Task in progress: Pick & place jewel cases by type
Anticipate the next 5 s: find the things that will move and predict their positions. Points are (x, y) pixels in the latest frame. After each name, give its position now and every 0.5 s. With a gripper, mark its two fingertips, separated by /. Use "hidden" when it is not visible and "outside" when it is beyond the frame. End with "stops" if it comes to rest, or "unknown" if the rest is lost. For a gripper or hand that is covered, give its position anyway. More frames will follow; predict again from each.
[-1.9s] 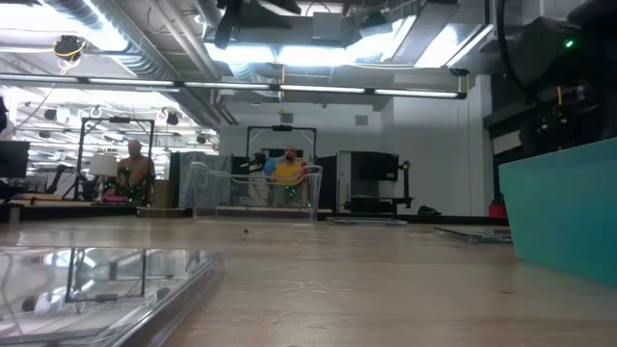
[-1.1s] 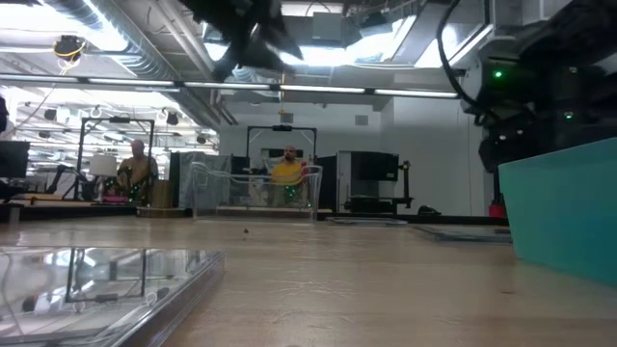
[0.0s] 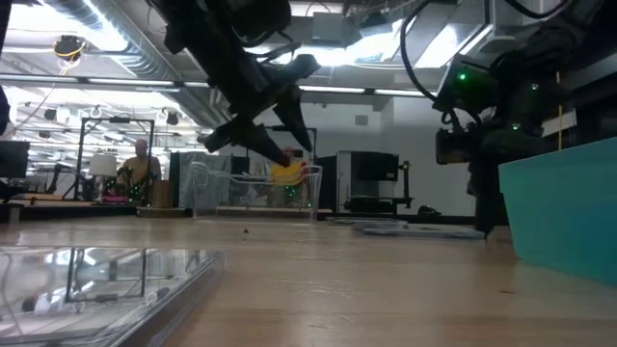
clear jewel case: (418, 231) (398, 229) (386, 229) (379, 228) (379, 228) (379, 228) (381, 218) (383, 200) stops
robot's left gripper: (288, 166)/(308, 153) (309, 180)/(330, 163) (320, 209)/(342, 192) (320, 216)/(343, 197) (320, 232)/(344, 215) (330, 226)/(353, 207) (338, 204)/(360, 183) (347, 179)/(367, 155) (356, 167)/(374, 142) (362, 172)/(380, 143) (354, 184)/(374, 159)
robot's right gripper: (480, 246)/(480, 246) (462, 247)/(462, 247) (442, 245)/(442, 245) stops

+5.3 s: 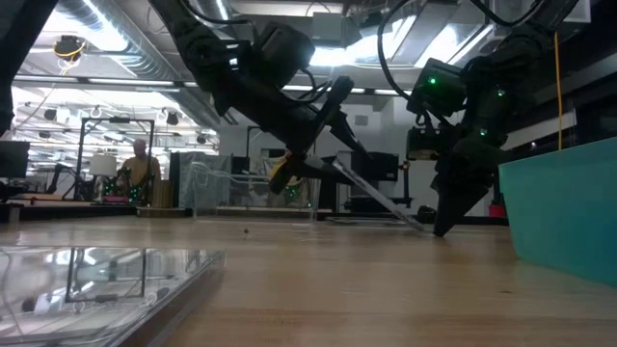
clear jewel case: (379, 196) (382, 194) (384, 197) (369, 142) (344, 67) (328, 14) hidden hidden hidden hidden hidden
robot's left gripper: (354, 183)/(370, 162) (360, 175)/(367, 167) (361, 173)/(363, 171) (355, 129)/(357, 127) (319, 58)/(320, 55) (300, 0)/outside outside outside outside outside outside
robot's right gripper: (440, 243)/(440, 243) (440, 243)/(440, 243) (443, 242)/(443, 242) (447, 209)/(447, 209) (427, 143)/(427, 144) (418, 124)/(418, 125) stops

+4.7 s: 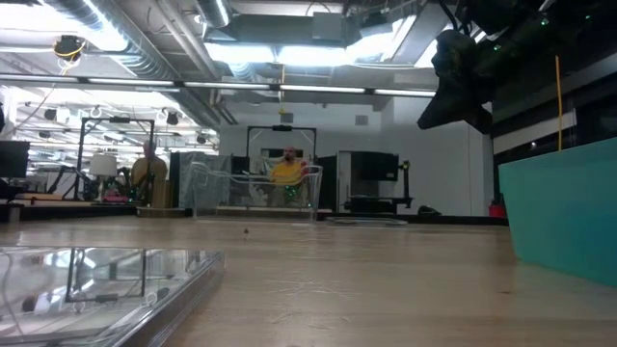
robot's right gripper: (420, 124)/(421, 126) (422, 127)/(422, 128) (423, 128)/(423, 129) (422, 127)/(424, 129) (421, 126)/(423, 128) (406, 105)/(407, 107) (406, 103)/(406, 105) (406, 101)/(407, 103) (404, 92)/(404, 94) (403, 89)/(403, 91) (401, 79)/(401, 81)

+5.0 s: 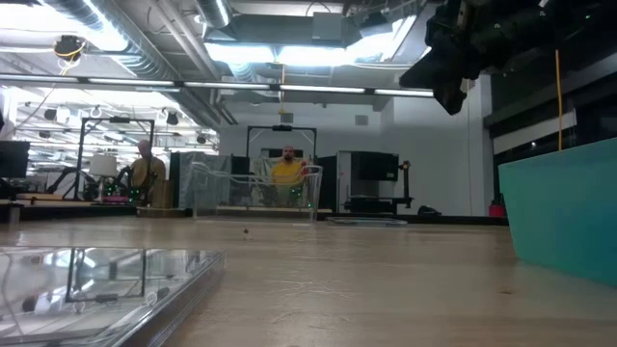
clear jewel case: hidden (263, 17) (247, 59) (258, 98) (267, 129) (279, 157) (282, 177) (284, 186) (283, 189) (276, 192) (267, 194)
robot's left gripper: outside (241, 1)/outside (239, 55)/(241, 53) (239, 88)/(241, 87) (260, 115)/(262, 114) (272, 140)/(274, 139) (271, 159)/(273, 158) (277, 173)/(279, 172) (271, 178)/(278, 174) (255, 186)/(266, 183) (243, 190)/(257, 188)
robot's right gripper: (401, 80)/(401, 82) (396, 67)/(395, 70) (395, 60)/(394, 62) stops

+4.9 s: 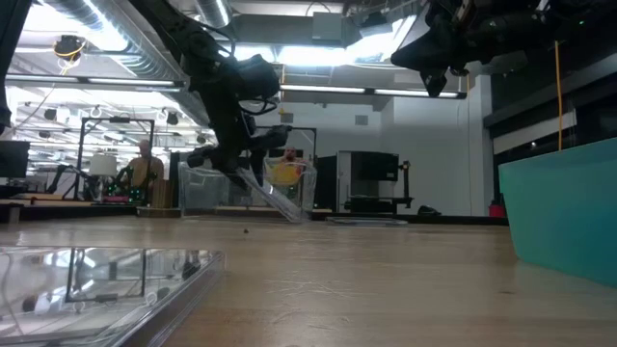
clear jewel case: (269, 195) (257, 192) (252, 193) (252, 198) (248, 218) stops
clear jewel case: (92, 295) (92, 295) (92, 295) (92, 295) (92, 295) (92, 295) (92, 295) (92, 295) (92, 295) (101, 294) (125, 293)
robot's left gripper: (244, 190)/(258, 188) (233, 181)/(248, 180) (229, 180)/(244, 179) (223, 185)/(242, 183) (218, 181)/(239, 180) (243, 116)/(260, 104) (260, 49)/(269, 21) (262, 38)/(269, 3) (224, 33)/outside (58, 48)/(58, 48) outside
robot's right gripper: (393, 57)/(393, 59) (394, 55)/(393, 58) (394, 58)/(393, 60) (395, 57)/(394, 59) (396, 55)/(395, 58) (396, 56)/(395, 58) (399, 62)/(398, 64) (405, 47)/(404, 50) (416, 29)/(414, 32) (417, 28)/(415, 30) (409, 37)/(407, 40)

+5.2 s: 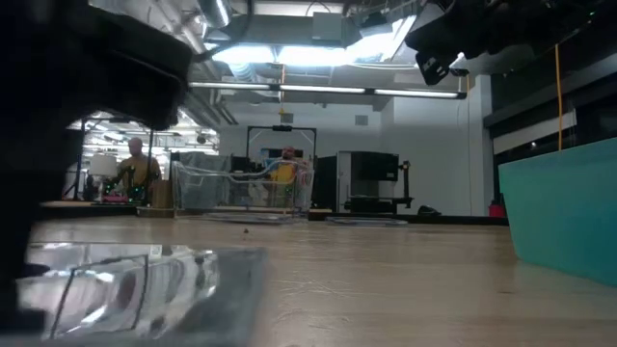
clear jewel case: (135, 292) (196, 268) (257, 245) (294, 230) (294, 230) (294, 230) (287, 230) (288, 230) (291, 230) (296, 230) (303, 229)
robot's left gripper: outside (222, 264)/(223, 264) (275, 242)/(275, 242) (294, 150)/(294, 150) (182, 172)/(182, 172) (179, 209)/(184, 206) (210, 194)/(229, 178) (206, 217)/(228, 201) (230, 235)/(252, 217) (246, 230)/(267, 210) (251, 226)/(272, 202)
robot's right gripper: (409, 37)/(407, 40) (412, 45)/(411, 47) (427, 73)/(425, 75) (424, 127)/(424, 127) (403, 214)/(403, 214) (365, 236)/(365, 236) (357, 235)/(357, 235) (358, 235)/(358, 235) (359, 236)/(358, 236) (364, 237)/(364, 238) (368, 240)/(368, 240)

